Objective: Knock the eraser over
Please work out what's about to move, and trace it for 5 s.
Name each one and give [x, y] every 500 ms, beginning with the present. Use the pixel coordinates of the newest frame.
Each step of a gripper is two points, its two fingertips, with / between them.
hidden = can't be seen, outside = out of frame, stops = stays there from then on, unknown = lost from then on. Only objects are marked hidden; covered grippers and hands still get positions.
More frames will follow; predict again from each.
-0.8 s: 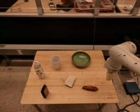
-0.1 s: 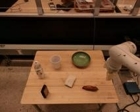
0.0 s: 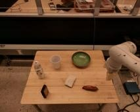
robot's right gripper: [108, 79]/[104, 66] [108, 79]/[104, 66] [108, 79]/[104, 66] [108, 79]/[104, 66] [94, 73]/[87, 61] [84, 73]/[75, 62] [84, 73]/[75, 62] [78, 68]/[68, 58] [64, 62]/[52, 56] [55, 64]/[48, 62] [48, 70]/[40, 69]

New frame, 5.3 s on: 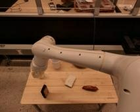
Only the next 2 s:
black eraser: [45, 91] [45, 91] [45, 91] [49, 94] [53, 97]
robot's right gripper: [41, 76]/[33, 76] [34, 83]/[26, 84] [36, 86]/[28, 88] [42, 85]/[35, 87] [53, 83]/[46, 84]

